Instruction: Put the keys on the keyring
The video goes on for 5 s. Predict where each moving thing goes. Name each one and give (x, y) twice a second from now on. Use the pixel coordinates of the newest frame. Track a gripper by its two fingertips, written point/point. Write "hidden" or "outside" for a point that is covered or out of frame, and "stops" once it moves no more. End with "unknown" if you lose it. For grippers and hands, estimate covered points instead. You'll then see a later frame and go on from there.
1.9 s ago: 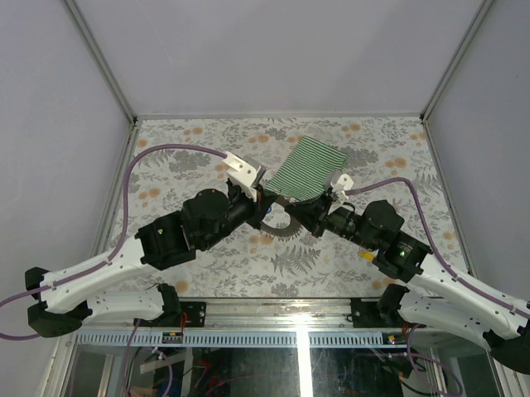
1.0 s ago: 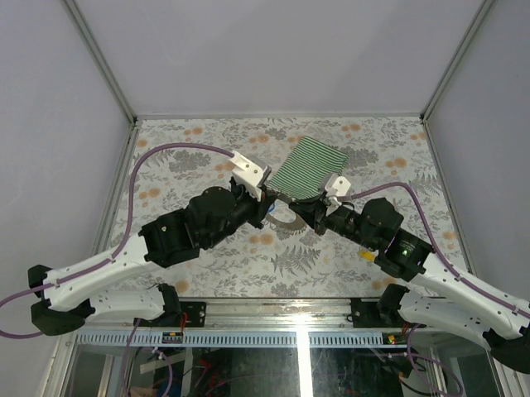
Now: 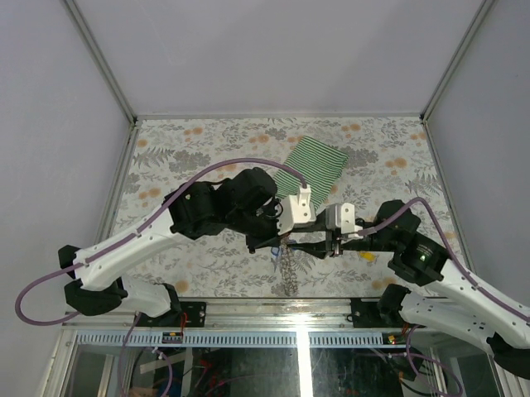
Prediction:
large metal keyring with small rings: (288, 266) (286, 267) (285, 265) (284, 261) (284, 256) (283, 251) (283, 246) stops
key with blue tag: (275, 255) (276, 255) (276, 252) (277, 247) (278, 241) (279, 236) (279, 231) stops
robot's left gripper: (279, 242)/(279, 243) (277, 244)/(277, 244) (276, 244)/(276, 245) (276, 245)/(276, 245) (275, 245)/(275, 245) (269, 226)/(270, 233) (274, 215)/(276, 222) (284, 221)/(285, 229) (284, 221)/(285, 229) (290, 224)/(291, 231) (291, 227)/(291, 227)
robot's right gripper: (288, 244)/(288, 231) (282, 249)/(281, 238) (280, 247)/(279, 238) (279, 248)/(280, 235) (278, 244)/(278, 244) (277, 234)/(277, 234) (286, 221)/(286, 221) (287, 222)/(287, 222) (292, 223)/(292, 223) stops

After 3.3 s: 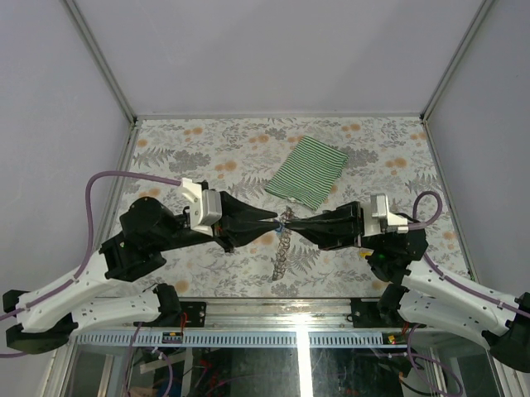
key with blue tag: (280, 228) (280, 229) (280, 230) (281, 232) (281, 233) (281, 234) (281, 235) (282, 236) stops
robot's left gripper: (280, 218)/(281, 224) (283, 221)/(284, 230) (287, 222)/(287, 229) (291, 228)/(291, 228) (287, 227)/(287, 227) (285, 232)/(285, 232) stops
robot's right gripper: (287, 222)/(287, 222) (291, 223)/(291, 223) (292, 223)/(292, 223) (292, 223)/(292, 223) (298, 232)/(299, 222) (290, 237)/(290, 225) (286, 235)/(286, 227) (284, 233)/(284, 229) (284, 235)/(284, 227) stops

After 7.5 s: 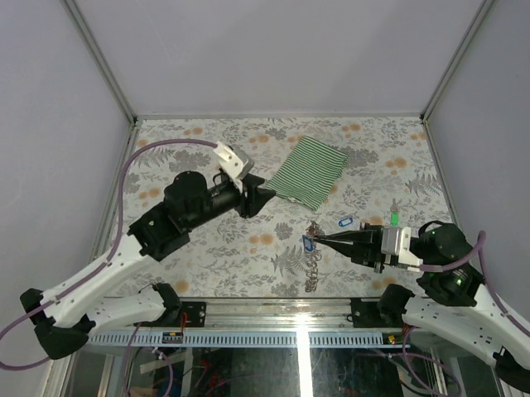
large metal keyring with small rings: (312, 256) (320, 242) (320, 236) stops
key with blue tag: (308, 245) (321, 228) (321, 220) (321, 220) (321, 221) (319, 221) (317, 220) (318, 221) (318, 222) (320, 223) (323, 220)
second key with blue tag: (348, 221) (348, 221) hidden (335, 221) hidden hidden (335, 222) hidden hidden hidden hidden
robot's left gripper: (267, 182)/(276, 191) (297, 191)/(309, 200) (323, 193)/(333, 199) (339, 205)/(349, 210) (341, 207)/(350, 211) (343, 209)/(349, 212) (344, 210)/(349, 212) (345, 211)/(349, 213) (347, 211)/(349, 212) (348, 211)/(349, 211) (349, 201)/(349, 201)
robot's right gripper: (313, 236)/(313, 236) (326, 222)/(326, 222) (327, 213)/(327, 213) (328, 212)/(328, 212) (325, 212)/(325, 212) (325, 212)/(325, 212) (325, 213)/(325, 213) (325, 213)/(325, 213) (325, 213)/(325, 213) (326, 214)/(326, 214) (332, 211)/(332, 211)

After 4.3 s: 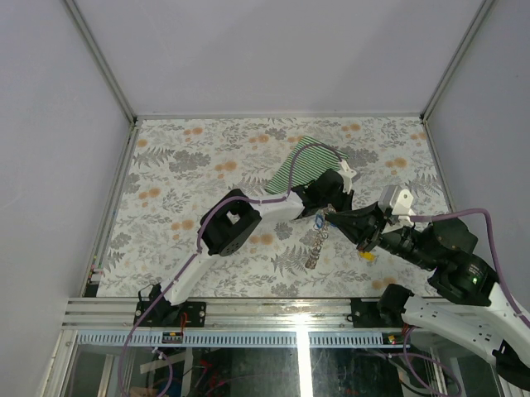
large metal keyring with small rings: (320, 237) (322, 236) (325, 235) (314, 238) (293, 244) (284, 242) (279, 236) (284, 237) (286, 237) (278, 241) (282, 238)
key with blue tag: (319, 222) (322, 221) (325, 218) (312, 223) (289, 233) (279, 231) (276, 222) (278, 223) (276, 226) (285, 225) (288, 221)
second key with blue tag: hidden hidden (311, 207) (297, 204) (274, 200) (268, 203) (269, 208) (265, 207) (266, 208) (270, 217) (274, 220)
robot's left gripper: (347, 211)/(348, 212) (350, 205)/(351, 206) (332, 203)/(332, 203) (289, 184)/(289, 184) (268, 188)/(268, 188) (268, 197)/(268, 197) (268, 199)/(268, 199) (267, 200)/(267, 201) (266, 201)/(266, 202) (269, 206)/(269, 207) (271, 208)/(271, 209)
robot's right gripper: (325, 214)/(325, 214) (330, 212)/(330, 212) (335, 210)/(335, 210) (305, 222)/(305, 222) (290, 232)/(290, 232) (287, 230)/(287, 230) (282, 216)/(282, 216) (277, 220)/(277, 220) (283, 212)/(283, 212) stops

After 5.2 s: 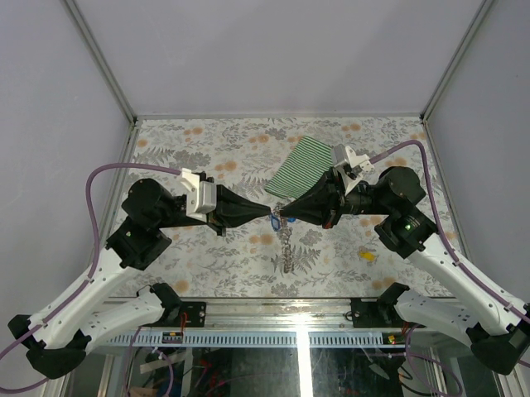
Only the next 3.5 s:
robot's right gripper: (281, 211)/(281, 211) (281, 209)/(281, 209) (281, 208)/(281, 208) (283, 209)/(283, 209) (284, 207)/(284, 207) (287, 203)/(287, 203) (287, 213)/(287, 213) (291, 216)/(291, 216)

